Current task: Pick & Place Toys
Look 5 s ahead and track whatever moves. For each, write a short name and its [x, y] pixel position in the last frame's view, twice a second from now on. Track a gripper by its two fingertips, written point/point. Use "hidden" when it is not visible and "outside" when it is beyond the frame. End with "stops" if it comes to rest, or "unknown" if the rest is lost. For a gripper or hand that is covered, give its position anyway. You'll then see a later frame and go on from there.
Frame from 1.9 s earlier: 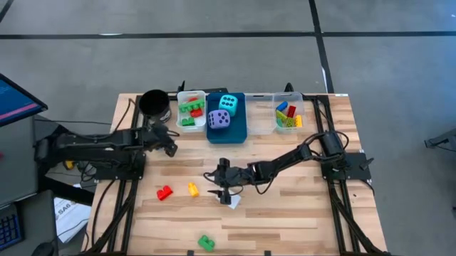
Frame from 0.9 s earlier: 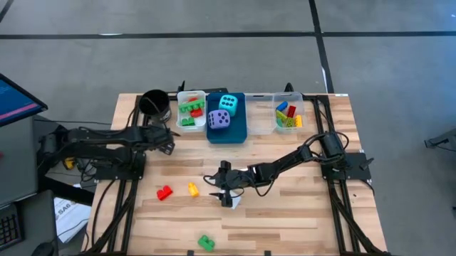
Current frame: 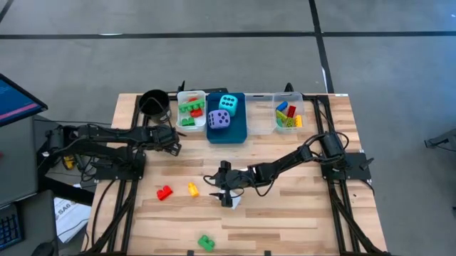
blue toy block: hidden hidden hidden [198, 134] [195, 127] [193, 119] [194, 120] stops
robot's left gripper: [164, 142]/[169, 144] [171, 143]/[176, 146] [190, 145]/[193, 148] [196, 133]/[200, 137] [190, 120]/[194, 123] [185, 114]/[193, 119] [200, 133]/[204, 143] [199, 163]/[196, 174] [197, 176]/[189, 188] [196, 181]/[187, 193] [197, 183]/[188, 195]
robot's right gripper: [210, 194]/[210, 180] [210, 194]/[210, 180] [210, 194]/[210, 180] [210, 194]/[210, 180] [210, 194]/[210, 180] [210, 194]/[210, 180] [210, 196]/[210, 181] [212, 190]/[213, 176] [212, 184]/[215, 170] stops

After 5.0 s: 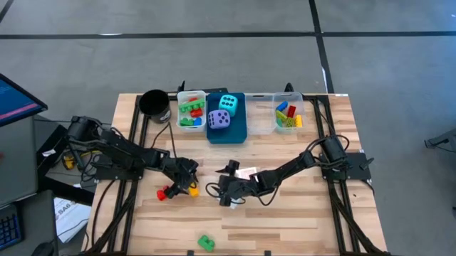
yellow toy block: [193, 189] [195, 189] [200, 170] [193, 134] [189, 112] [192, 115] stops
robot's left gripper: [197, 183]/[188, 195] [197, 187]/[193, 191] [202, 168]/[200, 174] [186, 118]/[189, 124] [185, 108]/[189, 112] [185, 105]/[192, 110] [208, 144]/[208, 152] [201, 194]/[194, 204] [199, 202]/[190, 216] [206, 228]/[195, 243] [209, 232]/[199, 247]

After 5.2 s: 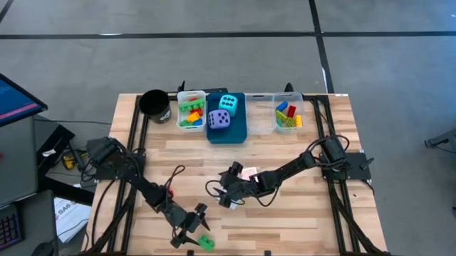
green toy block: [206, 243] [206, 243] [206, 243] [207, 225] [200, 183] [188, 130] [187, 109] [185, 115] stops
robot's left gripper: [209, 232]/[199, 246] [208, 235]/[199, 249] [208, 237]/[201, 249] [209, 236]/[204, 244] [201, 176]/[202, 185] [183, 122]/[189, 130] [189, 99]/[194, 105] [181, 99]/[189, 106] [196, 132]/[198, 144] [170, 158]/[174, 170] [161, 180]/[165, 191]
robot's right gripper: [213, 187]/[219, 174] [213, 187]/[218, 174] [212, 187]/[218, 174] [212, 186]/[218, 173] [212, 179]/[218, 167] [211, 174]/[217, 162] [208, 181]/[212, 168] [208, 183]/[212, 170] [209, 186]/[213, 173] [212, 196]/[217, 183] [211, 192]/[216, 179]

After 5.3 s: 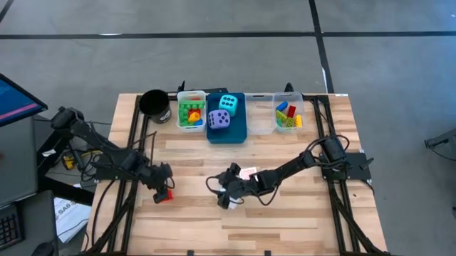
red toy block: [166, 195] [165, 192] [165, 190] [182, 180] [190, 159] [191, 128] [187, 108] [185, 115] [187, 116] stops
robot's left gripper: [165, 188]/[169, 197] [162, 188]/[167, 198] [165, 187]/[168, 193] [184, 178]/[187, 184] [192, 156]/[195, 162] [191, 124]/[196, 129] [186, 102]/[192, 107] [184, 98]/[193, 105] [196, 109]/[203, 119] [204, 133]/[206, 145] [206, 131]/[207, 145]
robot's right gripper: [211, 190]/[216, 177] [211, 189]/[216, 176] [211, 189]/[216, 176] [210, 184]/[215, 171] [209, 175]/[215, 162] [209, 172]/[214, 160] [209, 172]/[215, 160] [209, 176]/[215, 164] [209, 182]/[214, 168] [235, 182]/[242, 168] [243, 195]/[246, 180]

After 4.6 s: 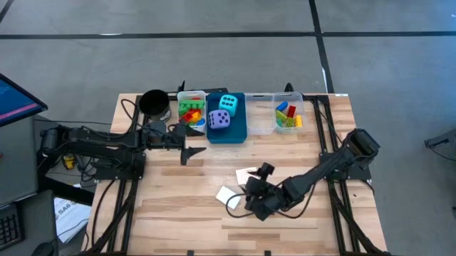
robot's right gripper: [240, 185]/[247, 171] [242, 195]/[244, 180] [243, 186]/[246, 172] [245, 189]/[247, 174] [246, 191]/[249, 172] [245, 180]/[250, 162] [243, 184]/[245, 165] [246, 186]/[248, 169] [244, 190]/[247, 173] stops

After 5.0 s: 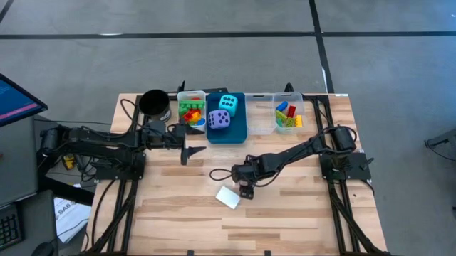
pink card box: [242, 178] [234, 175] [243, 171] [263, 166] [279, 159] [284, 159] [284, 158] [284, 154] [288, 140] [285, 123] [268, 109]
robot's right gripper: [241, 188]/[244, 174] [232, 183]/[234, 169] [236, 179]/[237, 163] [264, 177]/[265, 160] [280, 168]/[282, 152] [283, 169]/[282, 154] [283, 169]/[282, 154] [283, 165]/[282, 150] [285, 153]/[286, 138] [282, 134]/[287, 122] [265, 116]/[273, 106]

